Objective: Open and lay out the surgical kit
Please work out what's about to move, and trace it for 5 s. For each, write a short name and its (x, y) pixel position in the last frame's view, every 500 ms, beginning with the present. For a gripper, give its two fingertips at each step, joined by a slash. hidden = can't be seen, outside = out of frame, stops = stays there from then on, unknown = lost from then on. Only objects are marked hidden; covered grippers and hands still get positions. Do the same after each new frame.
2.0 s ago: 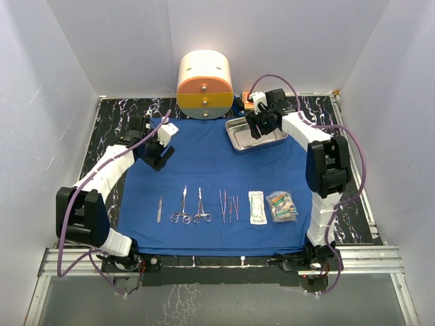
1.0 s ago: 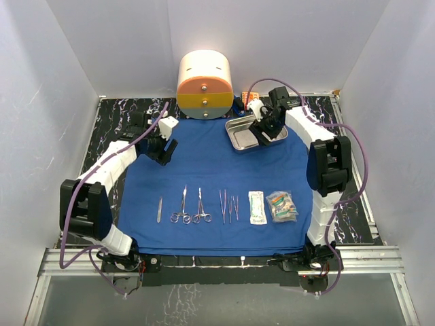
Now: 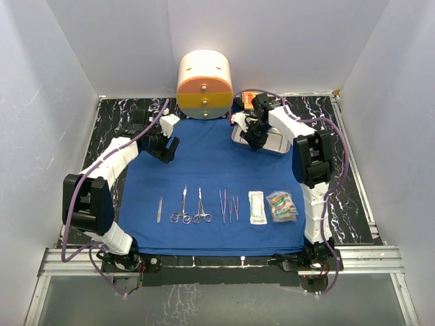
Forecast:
steel tray: (262, 138) (262, 136) (260, 137) (256, 141) (254, 144) (254, 146) (256, 148) (252, 143) (251, 142) stops
robot's right gripper: (253, 151)/(254, 149) (252, 145)/(253, 143) (252, 146)/(252, 145) (248, 153)/(248, 151) (248, 154)/(248, 153) (246, 156)/(247, 154) (249, 161)/(250, 159) (246, 160)/(247, 158) (247, 161)/(247, 157) (238, 150)/(238, 148) (241, 153)/(242, 151)

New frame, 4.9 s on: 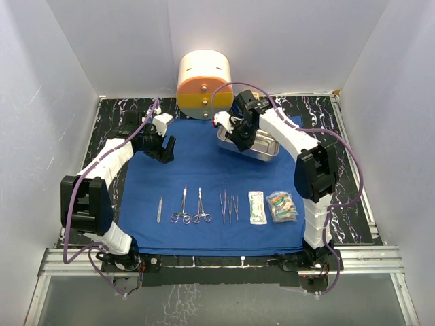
robot's left gripper: (158, 150)/(173, 158) (158, 150)/(173, 158) (158, 150)/(173, 158) (159, 149)/(174, 157) (165, 146)/(180, 155) (197, 137)/(211, 143) (215, 137)/(224, 138) (223, 141)/(227, 142) stops
robot's right gripper: (240, 151)/(240, 149) (244, 162)/(244, 160) (244, 164)/(244, 155) (239, 145)/(244, 133) (245, 142)/(256, 132) (247, 148)/(260, 136) (248, 144)/(264, 133) (249, 141)/(265, 133) (248, 140)/(260, 134) (256, 145)/(261, 142) (252, 147)/(259, 142)

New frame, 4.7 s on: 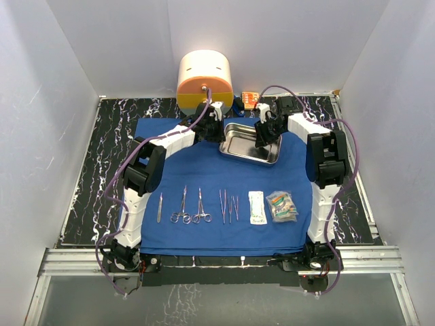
steel tray: (250, 144) (250, 145) (250, 145) (250, 146) (249, 145) (248, 147) (243, 148) (236, 148) (230, 148) stops
long steel scalpel handle: hidden hidden hidden hidden hidden (250, 147) (247, 148) (242, 149) (237, 150) stops
robot's left gripper: (223, 140)/(226, 140) (223, 140)/(225, 140) (223, 140)/(225, 141) (223, 141)/(225, 141) (223, 141)/(225, 141) (222, 141)/(223, 142) (219, 141)/(221, 141) (210, 138)/(211, 138) (202, 143)/(203, 143) (200, 141)/(207, 142) (200, 139)/(208, 140)
robot's right gripper: (256, 146)/(259, 144) (252, 147)/(260, 141) (255, 148)/(265, 139) (254, 153)/(266, 140) (251, 150)/(262, 139) (250, 149)/(254, 144) (248, 155)/(250, 152) (248, 154)/(250, 152) (250, 151)/(251, 149) (250, 156)/(253, 150) (250, 156)/(251, 152)

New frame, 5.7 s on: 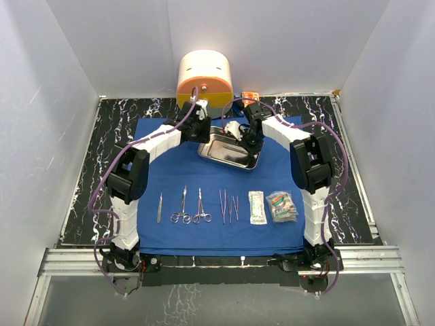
long steel scalpel handle: (237, 150) (234, 151) (220, 154) (194, 156) (160, 183) (152, 204) stops
robot's left gripper: (200, 138)/(209, 139) (199, 130)/(211, 132) (189, 120)/(198, 120) (159, 127)/(164, 134) (104, 125)/(111, 125) (102, 127)/(109, 125) (103, 128)/(110, 126) stops
robot's right gripper: (251, 155)/(251, 154) (248, 153)/(248, 152) (242, 148)/(242, 147) (213, 154)/(213, 153) (178, 176)/(177, 174) (165, 192)/(164, 191) (158, 191)/(156, 190) (157, 193)/(155, 192) (155, 193)/(154, 192) (157, 188)/(156, 188) (156, 189)/(155, 188)

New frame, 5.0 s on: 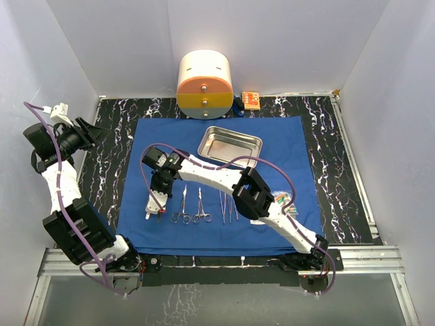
robot's left gripper: (103, 131)/(110, 130) (103, 133)/(110, 131) (103, 133)/(109, 131) (103, 133)/(110, 131) (103, 134)/(109, 131) (123, 126)/(137, 127) (112, 102)/(137, 103) (109, 104)/(132, 104) (109, 100)/(135, 102) stops
robot's right gripper: (156, 189)/(155, 188) (158, 192)/(157, 191) (159, 192)/(157, 192) (158, 191)/(154, 190) (159, 190)/(155, 189) (178, 149)/(171, 136) (254, 107)/(275, 89) (297, 87)/(327, 84) (295, 91)/(325, 87) stops

